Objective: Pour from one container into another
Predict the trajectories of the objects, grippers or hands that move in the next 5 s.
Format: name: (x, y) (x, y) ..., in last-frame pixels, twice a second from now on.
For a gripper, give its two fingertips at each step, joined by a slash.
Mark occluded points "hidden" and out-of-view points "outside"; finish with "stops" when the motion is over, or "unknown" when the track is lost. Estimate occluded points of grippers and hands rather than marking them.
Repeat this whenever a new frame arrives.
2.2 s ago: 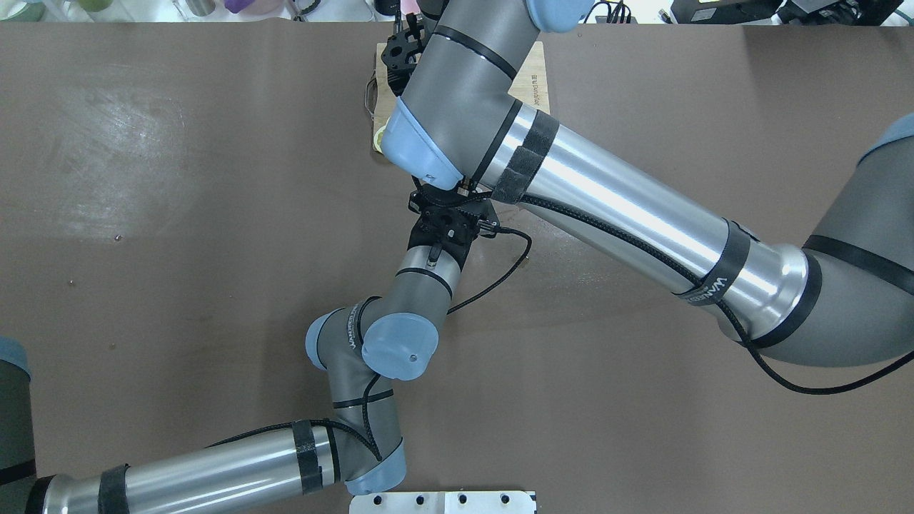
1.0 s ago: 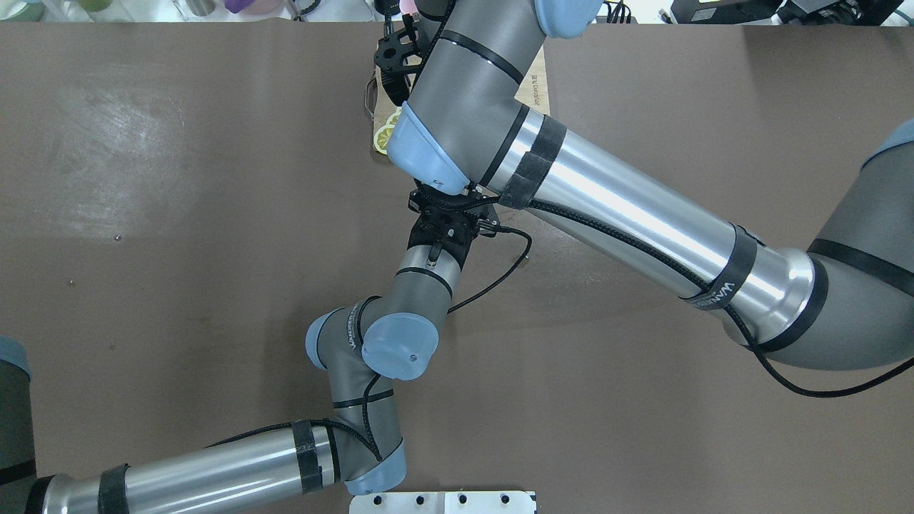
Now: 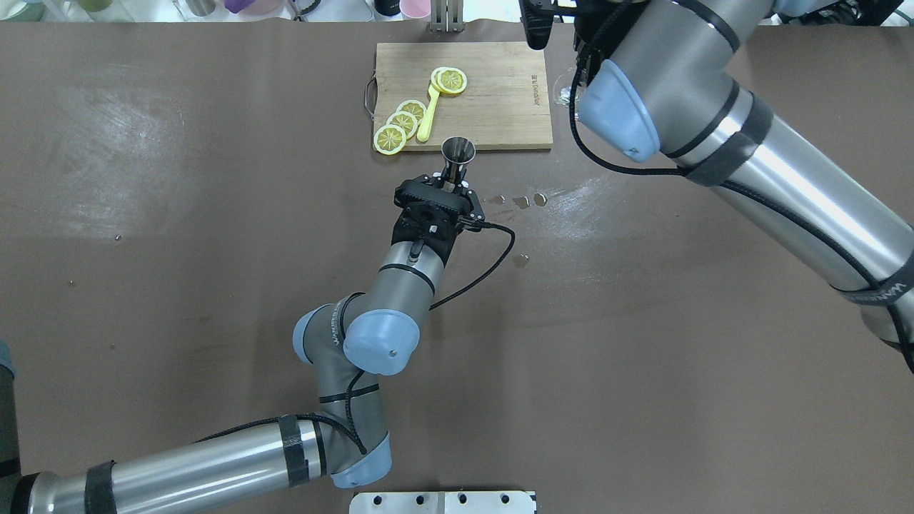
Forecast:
steel jigger: (457, 167) (415, 164) (361, 157) (271, 145) (148, 140) (67, 155) (28, 186) (6, 217) (4, 230) (10, 243) (16, 253)
small clear glass cup: (573, 96) (605, 112) (647, 134) (676, 155) (691, 175) (679, 191) (648, 215) (626, 236) (622, 246) stops
robot's left gripper: (448, 166)/(460, 170) (405, 158)/(416, 164) (349, 147)/(361, 153) (264, 142)/(276, 149) (145, 130)/(157, 137) (71, 152)/(83, 158) (27, 187)/(40, 190) outside/(10, 213) (2, 229)/(15, 228) outside/(11, 232) (4, 243)/(17, 241)
robot's right gripper: (586, 121)/(579, 94) (622, 144)/(613, 115) (655, 162)/(645, 134) (676, 175)/(666, 149) (693, 195)/(684, 169) (673, 210)/(667, 184) (639, 234)/(636, 208) (618, 255)/(616, 230) (618, 263)/(615, 238) stops

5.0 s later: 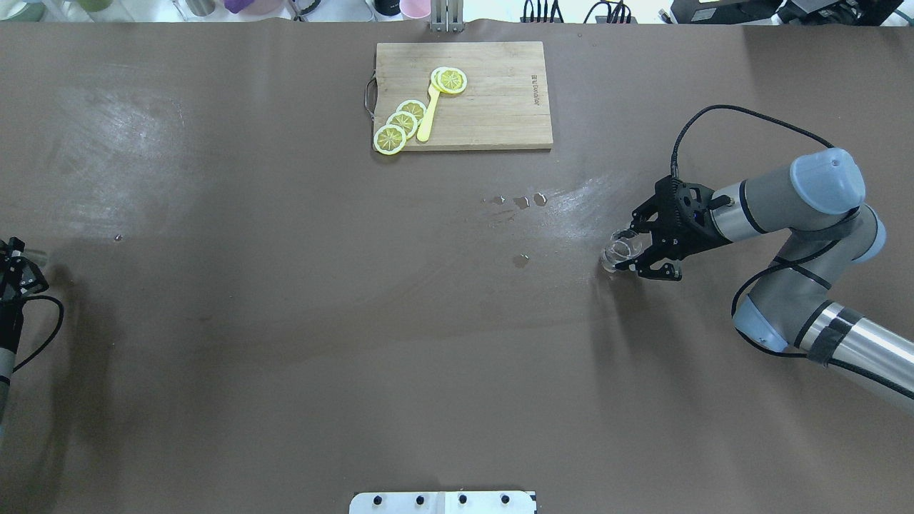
robot's left gripper: (4, 243)/(17, 240) (8, 247)/(21, 244) (11, 249)/(23, 247) (6, 251)/(28, 247) outside/(45, 252) outside/(21, 252) outside/(12, 248) outside/(30, 248) (24, 246)/(94, 245) (59, 220)/(125, 227) (73, 162)/(129, 169)
robot's right gripper: (616, 266)/(614, 241) (620, 274)/(616, 230) (617, 270)/(613, 222) (614, 258)/(611, 208) (608, 240)/(609, 190) (619, 189)/(633, 144) (654, 100)/(680, 60) (715, 22)/outside outside (884, 19)/outside (905, 67)/outside

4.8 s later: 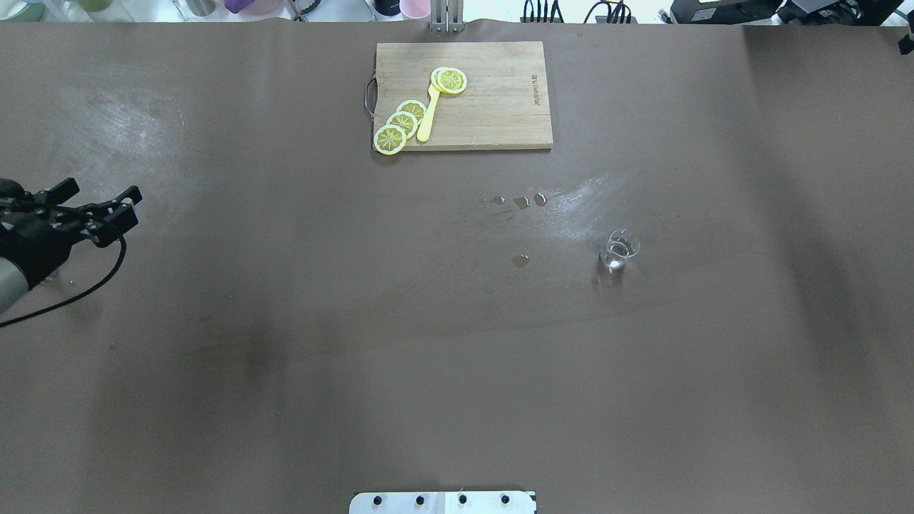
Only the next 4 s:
robot's left gripper: (76, 182)/(135, 190) (46, 149)/(102, 152) outside/(13, 147) outside outside outside outside outside outside
robot's right gripper: (901, 51)/outside outside outside outside outside outside outside stops

